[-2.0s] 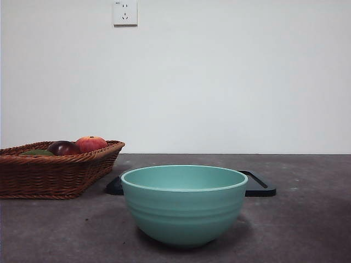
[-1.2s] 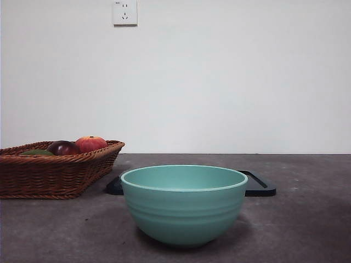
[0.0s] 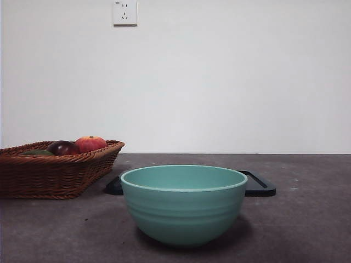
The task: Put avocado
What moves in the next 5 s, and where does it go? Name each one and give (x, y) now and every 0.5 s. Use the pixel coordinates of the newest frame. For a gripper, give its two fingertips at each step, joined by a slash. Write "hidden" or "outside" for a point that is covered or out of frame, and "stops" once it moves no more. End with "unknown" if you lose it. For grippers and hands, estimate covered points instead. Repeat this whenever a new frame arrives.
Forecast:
green avocado: (36, 161) (36, 161) (36, 161) (36, 161) (36, 161) (36, 161) (36, 161) (36, 161) (37, 154) (77, 96) (151, 108)
left gripper: outside outside outside outside outside (0, 59)/(35, 54) (2, 145)/(60, 141) (13, 172)/(66, 172) (20, 167)/(57, 167) (58, 103)/(106, 109) (133, 112)/(188, 119)

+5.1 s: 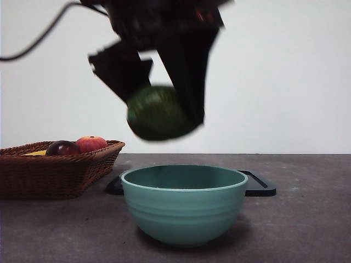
green avocado: (162, 113) (181, 182) (188, 198) (191, 198) (191, 198) (191, 198) (191, 198) (191, 198) (188, 194) (183, 186) (181, 143)
teal bowl: (184, 205) (184, 205) (184, 205) (186, 205) (186, 205) (186, 205) (186, 205) (186, 205) (185, 201) (183, 191) (182, 145)
left gripper: (144, 117)/(200, 124) (163, 191)/(217, 199) (158, 199)/(226, 203) (171, 149)/(246, 144) outside outside outside outside outside outside outside
right gripper: outside outside outside outside outside outside outside (226, 112)/(283, 129) (223, 179)/(267, 179) (223, 188)/(236, 184) (209, 149)/(213, 151)

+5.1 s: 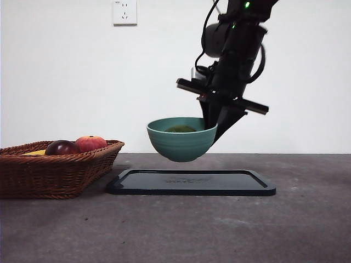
green avocado: (180, 138) (180, 163) stops
teal bowl: (182, 139) (183, 165) stops
right gripper: (207, 144)/(211, 146) (207, 164)/(217, 169) (220, 79)/(268, 81) (236, 28)/(290, 30) outside outside outside outside outside outside outside

